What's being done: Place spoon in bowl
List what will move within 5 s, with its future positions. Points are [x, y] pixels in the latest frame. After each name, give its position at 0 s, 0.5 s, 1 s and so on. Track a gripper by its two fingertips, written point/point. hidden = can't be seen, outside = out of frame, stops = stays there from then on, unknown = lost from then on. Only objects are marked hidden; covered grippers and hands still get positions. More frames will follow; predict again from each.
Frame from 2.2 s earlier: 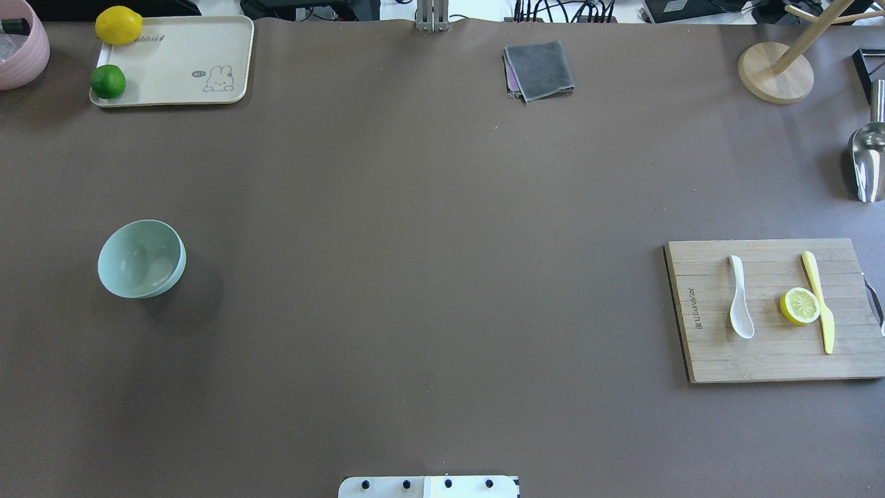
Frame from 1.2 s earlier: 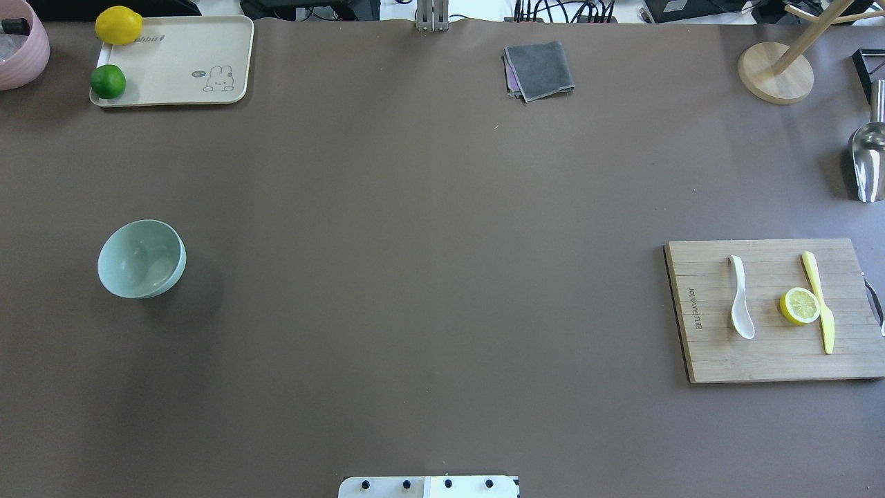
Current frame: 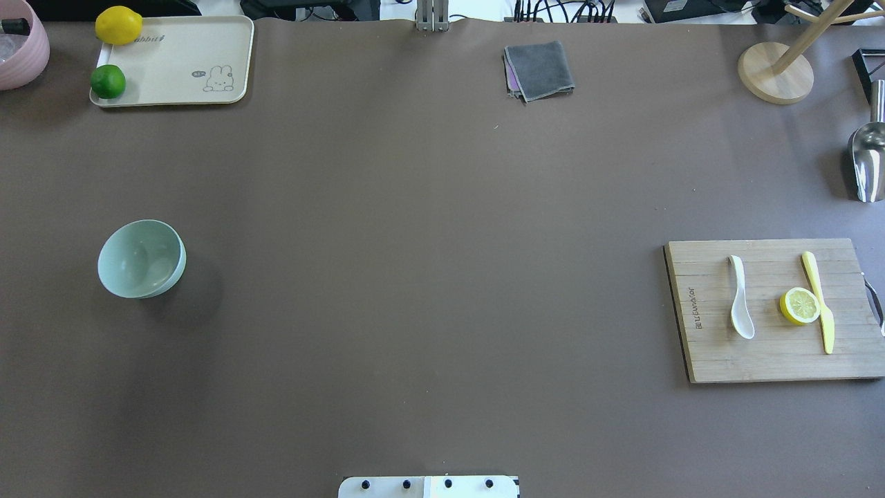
light green bowl: [141, 259] [141, 259] [141, 259] [141, 259] [141, 259] [141, 259] [141, 259] [151, 256] [194, 243] [237, 231] [355, 258]
robot's left gripper: outside outside outside outside outside [6, 230]/[54, 244] [60, 243]/[103, 257] [91, 245]/[127, 257] [121, 255]/[124, 257] [182, 230]/[184, 230] [320, 261]/[323, 261]
robot's right gripper: outside outside outside outside outside outside outside outside outside outside [837, 201]/outside

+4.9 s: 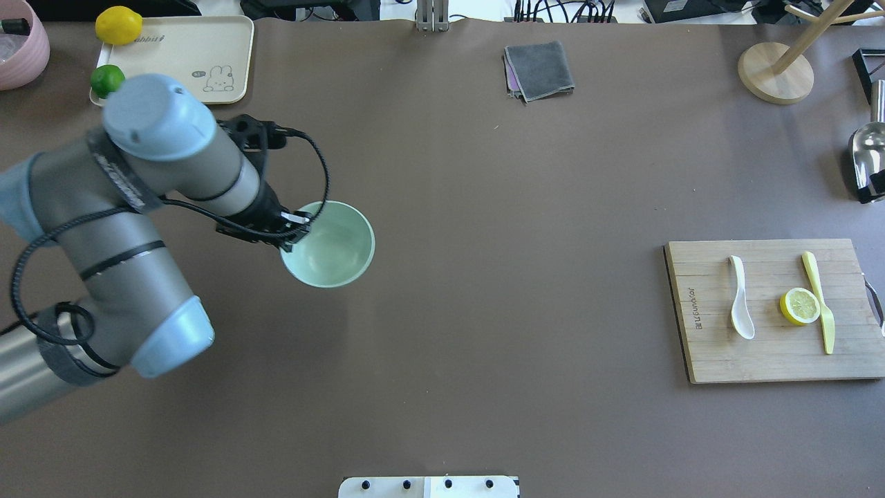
light green bowl: [328, 245] [425, 290] [443, 295] stops
white soup spoon: [740, 299] [740, 299] [740, 299] [740, 299] [741, 300] [744, 303] [726, 294] [694, 276] [626, 271] [543, 272] [459, 274]
robot's left gripper: [286, 245]/[289, 245] [389, 295]/[392, 295] [404, 298]/[407, 298] [405, 298]/[410, 298] [387, 285]/[429, 282] [376, 282]/[430, 277] [371, 271]/[425, 266] [333, 257]/[388, 252] [215, 230]/[268, 233] [144, 214]/[197, 220] [137, 210]/[190, 216]
robot's right gripper: [860, 197]/outside [765, 221]/[815, 219] [732, 251]/[781, 248] [722, 267]/[771, 264] [721, 276]/[767, 274] [732, 281]/[753, 280] [738, 280]/[742, 280] [707, 259]/[710, 259] [582, 237]/[586, 238] [495, 237]/[499, 238] [461, 243]/[465, 244]

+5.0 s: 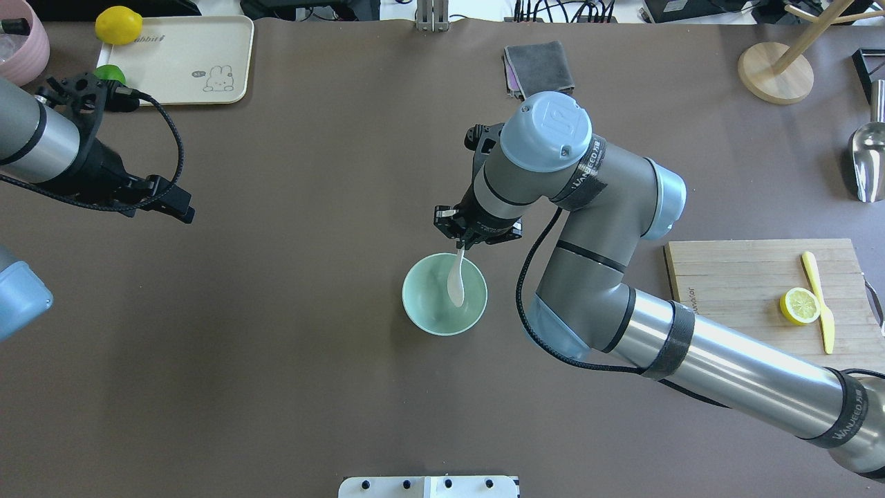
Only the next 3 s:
robot's left gripper: [137, 210]/[190, 216] [136, 208]/[189, 215] [79, 195]/[133, 206] outside/[4, 220] outside outside outside
robot's right gripper: [461, 243]/[465, 244] [457, 238]/[489, 242] [550, 206]/[601, 212] [719, 182]/[770, 180] [855, 197]/outside outside outside

